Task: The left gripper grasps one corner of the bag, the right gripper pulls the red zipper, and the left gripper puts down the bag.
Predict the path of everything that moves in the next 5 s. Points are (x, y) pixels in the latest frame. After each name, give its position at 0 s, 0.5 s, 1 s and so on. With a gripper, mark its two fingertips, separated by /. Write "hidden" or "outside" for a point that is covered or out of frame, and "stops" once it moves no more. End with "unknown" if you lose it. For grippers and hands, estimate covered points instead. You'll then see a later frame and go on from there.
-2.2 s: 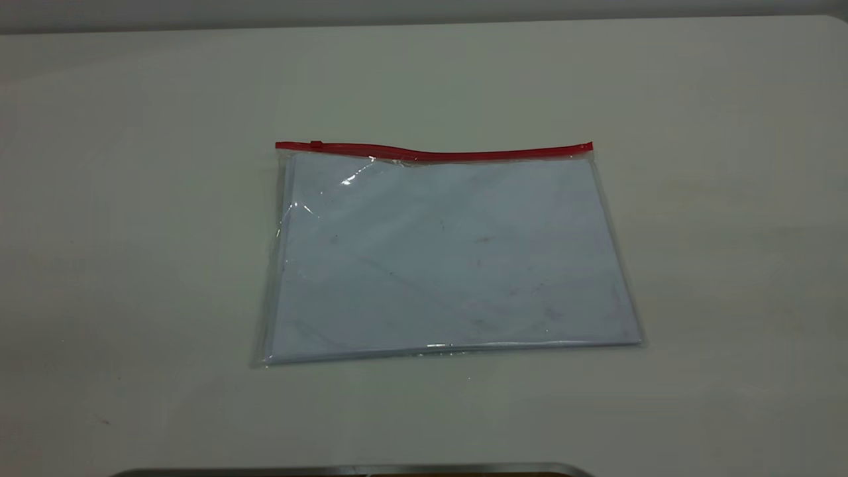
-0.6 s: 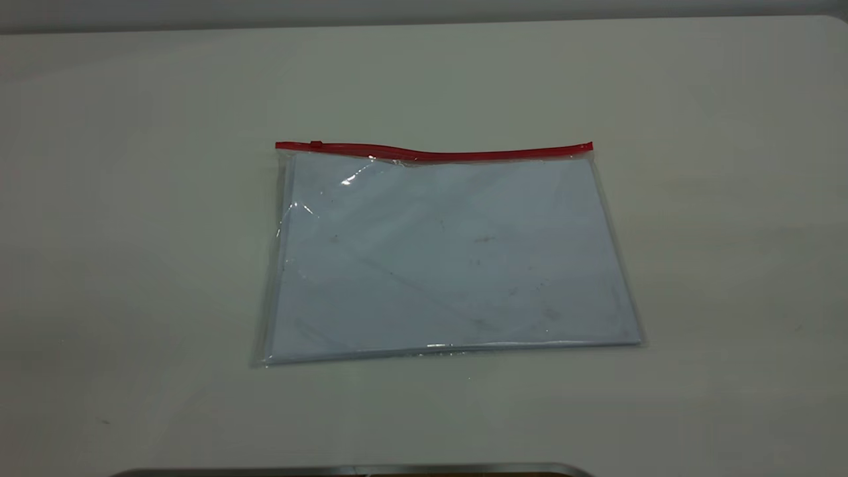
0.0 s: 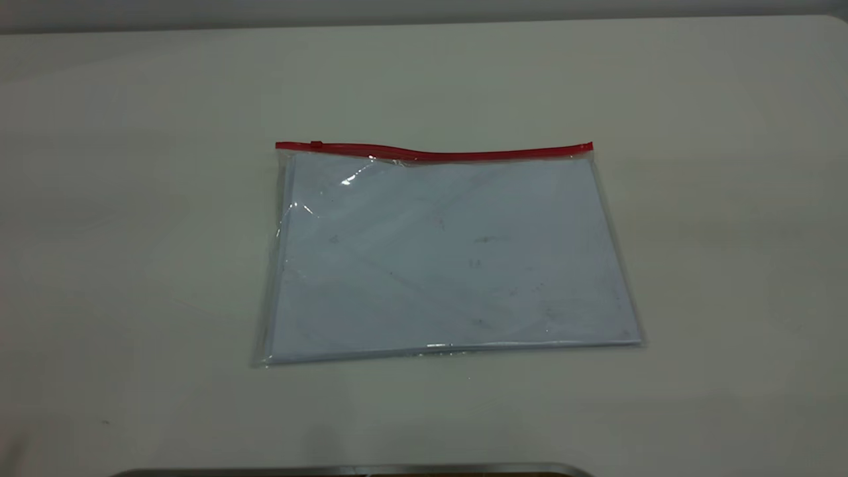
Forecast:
clear document bag with red zipper: (448, 252) (448, 252) (448, 252) (448, 252) (448, 252) (448, 250) (448, 249) (433, 240) (396, 231) (425, 244) (453, 255)
robot's left gripper: outside outside (144, 73)/(190, 56) (220, 155)/(256, 140) (254, 186)/(286, 173) (288, 188)/(317, 175) (309, 185)/(318, 182) (319, 164)/(320, 167) (310, 111)/(309, 114) (367, 117)/(366, 121) (398, 105)/(397, 108)
robot's right gripper: outside outside outside (725, 5)/(768, 3) (590, 92)/(627, 85) (588, 92)/(624, 86) (588, 92)/(624, 86) (579, 66)/(614, 54) (505, 65)/(531, 58) (411, 100)/(432, 84) (409, 87)/(432, 71)

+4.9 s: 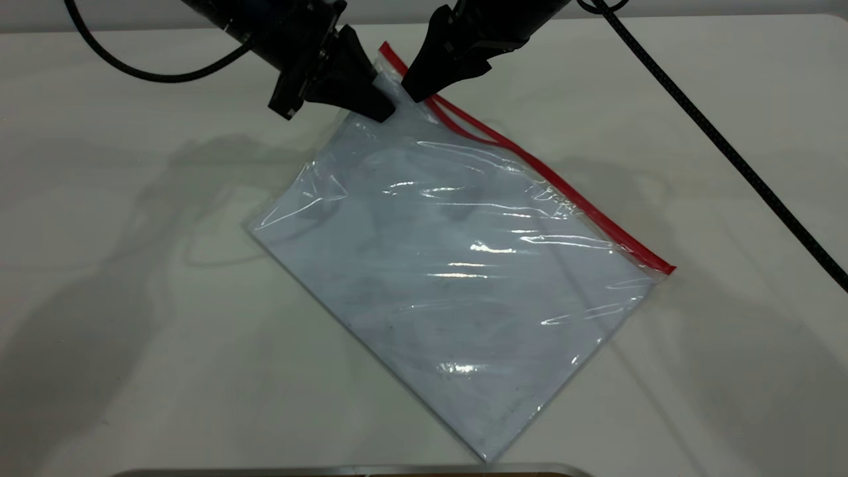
clear document bag with red zipper: (452, 256) (457, 253) (460, 252) (446, 243) (431, 234) (418, 226) (411, 226) (403, 225) (392, 218) (387, 231) (381, 243)
robot's left gripper: (393, 110)/(392, 114) (399, 103)/(398, 106) (404, 96)/(404, 100) (397, 89)/(396, 92) (395, 87)/(394, 90) (374, 75)/(374, 77) (369, 78)/(368, 81) (361, 80)/(361, 82) (332, 76)/(332, 78) (316, 99)/(316, 101) (312, 115)/(312, 119)
robot's right gripper: (409, 88)/(433, 71) (414, 81)/(426, 74) (421, 80)/(422, 79) (435, 93)/(436, 92) (438, 106)/(440, 105) (438, 103)/(440, 102) (447, 130)/(449, 128) (476, 153)/(478, 150) (532, 185)/(534, 182) (612, 225)/(614, 221) (600, 231)/(610, 219)

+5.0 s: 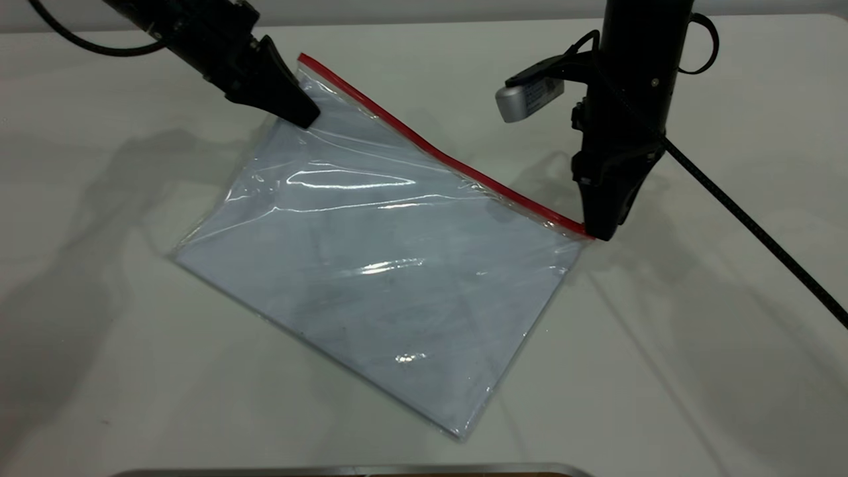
clear document bag with red zipper: (380, 244) (384, 250) (387, 257) stops
robot's left gripper: (314, 115)/(314, 120) (285, 105)/(305, 120) outside outside outside outside outside outside outside outside outside
robot's right gripper: (597, 232)/(608, 218) (562, 209)/(585, 183) (550, 13)/outside outside outside outside outside outside outside outside outside

